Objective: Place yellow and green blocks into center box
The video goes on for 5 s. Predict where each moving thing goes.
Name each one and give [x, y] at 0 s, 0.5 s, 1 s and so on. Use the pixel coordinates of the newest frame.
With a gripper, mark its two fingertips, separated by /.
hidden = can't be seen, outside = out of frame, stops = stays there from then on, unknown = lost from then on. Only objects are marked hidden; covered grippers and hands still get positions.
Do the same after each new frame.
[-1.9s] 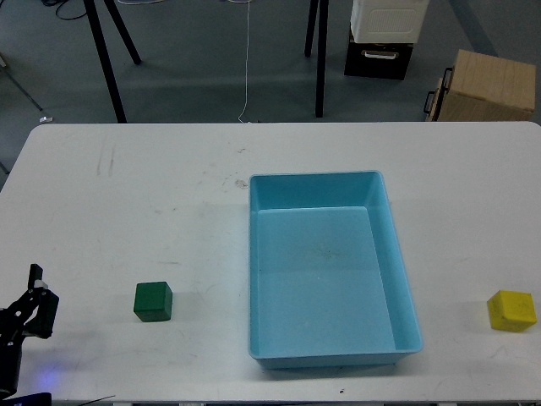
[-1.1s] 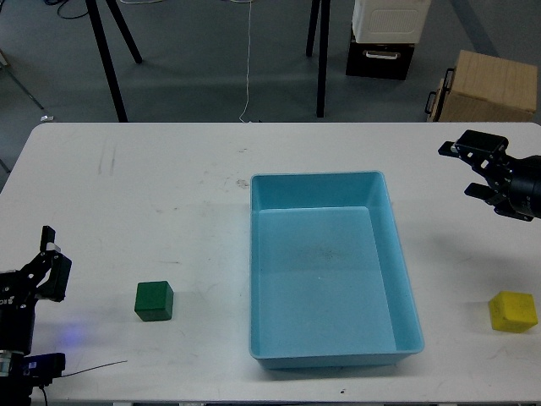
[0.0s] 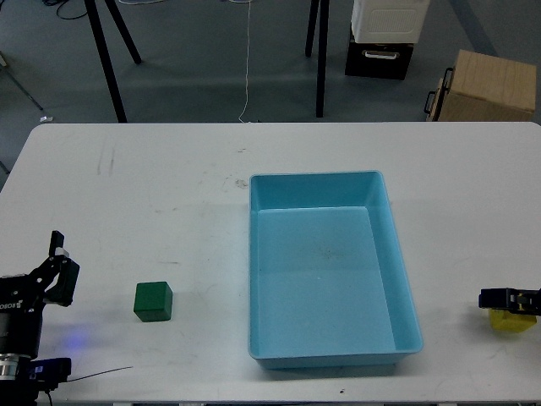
yellow block: [512, 311] [467, 260] [405, 189] [333, 248] [316, 272] stops
robot's left gripper: outside/[60, 234] outside/[61, 235] [1, 241]/[62, 236] [2, 241]/[63, 237] [3, 240]/[64, 236] [3, 222]/[65, 220] [10, 217]/[72, 216] [10, 219]/[72, 217] [10, 219]/[72, 217] [9, 214]/[72, 213] outside/[61, 207]
robot's right gripper: [481, 299]/[529, 307] [494, 299]/[494, 299] [377, 188]/[378, 189] [322, 222]/[350, 255] [346, 152]/[365, 197] [441, 44]/[429, 110] outside outside outside outside outside

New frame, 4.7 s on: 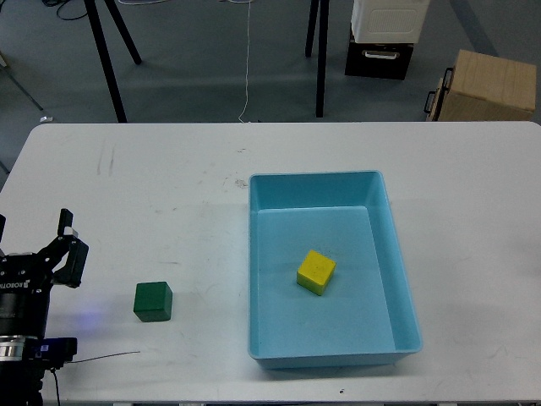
green block: [153, 302] [153, 302] [153, 302] [153, 302] [153, 302] [153, 302] [153, 302] [153, 302] [153, 302] [170, 286] [218, 242]
robot's left gripper: [7, 213]/[70, 212] outside/[44, 202] outside outside [58, 38]/[75, 99] [175, 149]/[142, 175] [165, 281]/[119, 278] [167, 289]/[122, 285] [172, 289]/[128, 286] [176, 295]/[150, 292] [151, 286]/[151, 286]

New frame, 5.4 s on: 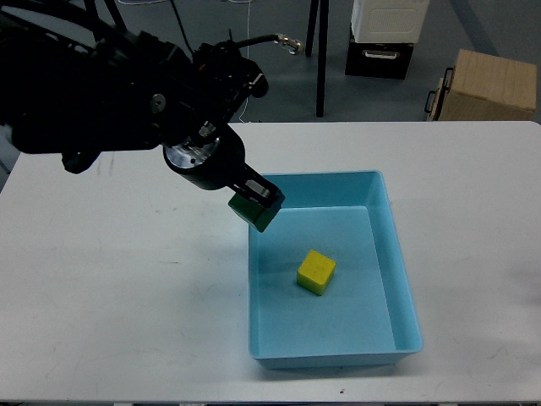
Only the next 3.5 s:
green block: [255, 207] [302, 241] [310, 261] [311, 266] stops
robot's left gripper: [260, 193]/[260, 193] [324, 213]/[290, 194] [371, 214]/[327, 201] outside outside outside outside outside
robot's right gripper: outside outside outside outside outside outside outside outside/[522, 229]

